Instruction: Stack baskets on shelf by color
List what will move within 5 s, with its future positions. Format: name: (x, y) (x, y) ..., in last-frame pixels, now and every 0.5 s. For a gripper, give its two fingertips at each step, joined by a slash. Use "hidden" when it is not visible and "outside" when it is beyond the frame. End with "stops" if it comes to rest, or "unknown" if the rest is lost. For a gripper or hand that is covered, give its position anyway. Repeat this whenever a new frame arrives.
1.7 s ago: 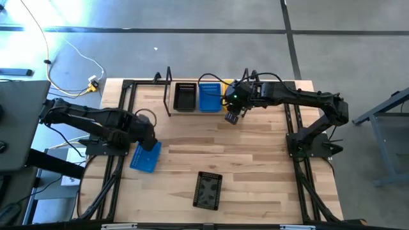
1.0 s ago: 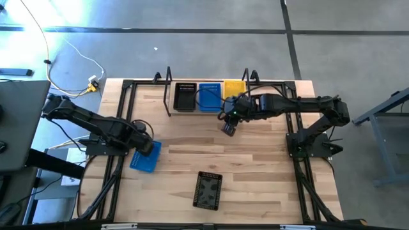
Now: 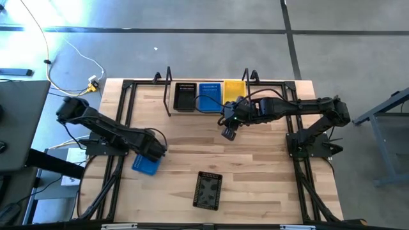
blue plastic basket: (148, 159) (150, 160) (159, 157) (172, 151) (181, 134) (186, 128) (188, 130) (191, 131) (193, 130) (197, 125) (203, 116)
robot's left gripper: (140, 149)/(144, 152) (142, 150)/(146, 152) (150, 151)/(150, 151) (167, 140)/(167, 140) (174, 123)/(174, 123) (174, 121)/(174, 121) (176, 126)/(176, 126) (180, 128)/(180, 128) (183, 126)/(184, 126) (183, 126)/(186, 126) (180, 115)/(185, 118)
robot's right gripper: (223, 121)/(225, 117) (221, 125)/(223, 121) (216, 137)/(217, 132) (211, 141)/(212, 136) (210, 140)/(209, 134) (202, 144)/(200, 138) (197, 154)/(195, 149) (196, 150)/(195, 145) (200, 146)/(199, 142) (199, 144)/(199, 144) (200, 141)/(200, 141)

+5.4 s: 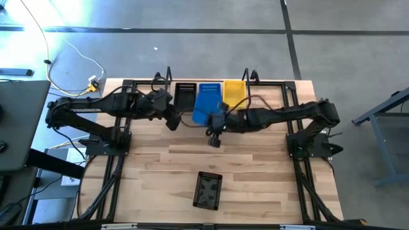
blue plastic basket: (207, 109) (212, 83) (210, 89) (210, 91) (210, 93) stops
robot's left gripper: (177, 108)/(181, 111) (176, 109)/(179, 113) (176, 110)/(179, 114) (176, 110)/(179, 114) (176, 110)/(179, 114) (177, 114)/(180, 117) (180, 133)/(183, 137) (182, 153)/(185, 157) (188, 170)/(192, 173) (188, 183)/(192, 186) (194, 180)/(198, 183)
robot's right gripper: (204, 124)/(204, 124) (211, 99)/(211, 99) (211, 103)/(211, 103) (209, 106)/(209, 106) (210, 106)/(210, 106) (209, 106)/(209, 102) (213, 114)/(214, 110) (218, 120)/(219, 116) (223, 120)/(224, 116) (223, 128)/(224, 123) (222, 129)/(223, 125)

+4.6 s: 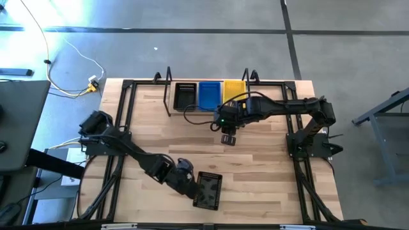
black plastic basket: (208, 190) (207, 191) (206, 191) (206, 186) (208, 161) (209, 143) (210, 135) (210, 132) (209, 134) (207, 133) (189, 112)
robot's left gripper: (190, 184)/(194, 187) (195, 180)/(199, 182) (197, 182)/(200, 184) (202, 176)/(202, 176) (202, 151)/(202, 151) (201, 127)/(201, 127) (200, 123)/(200, 123) (201, 124)/(201, 124) (197, 123)/(201, 125) (191, 112)/(194, 115) (178, 104)/(181, 107)
robot's right gripper: (222, 128)/(223, 124) (222, 129)/(223, 125) (222, 130)/(223, 125) (223, 142)/(223, 137) (222, 157)/(222, 152) (216, 162)/(215, 158) (213, 155)/(212, 150) (214, 150)/(214, 149) (212, 150)/(212, 150) (210, 149)/(210, 149) (191, 130)/(191, 130)

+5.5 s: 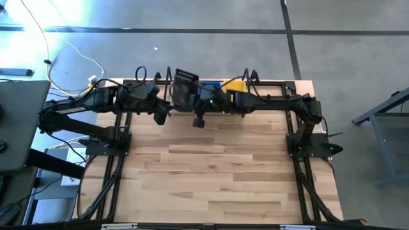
black plastic basket: (184, 88) (183, 93) (184, 92) (185, 91) (186, 94) stops
robot's left gripper: (171, 103)/(174, 106) (167, 95)/(171, 98) (166, 95)/(170, 98) (166, 95)/(170, 98) (167, 95)/(170, 98) (167, 96)/(171, 98) (164, 106)/(167, 110) (171, 126)/(171, 130) (165, 135)/(164, 140) (161, 136)/(159, 141) (160, 135)/(159, 140)
robot's right gripper: (186, 105)/(186, 105) (184, 108)/(184, 108) (186, 107)/(186, 107) (188, 105)/(188, 105) (188, 106)/(188, 105) (186, 106)/(187, 102) (190, 98)/(192, 95) (194, 98)/(195, 95) (217, 93)/(219, 88) (258, 86)/(259, 81) (270, 93)/(271, 89)

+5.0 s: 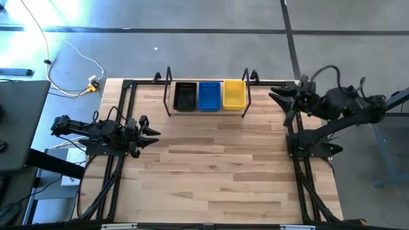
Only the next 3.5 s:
robot's right gripper: (270, 93)/(271, 89) (266, 115)/(267, 112) (261, 129)/(261, 126) (258, 135)/(258, 131) stops

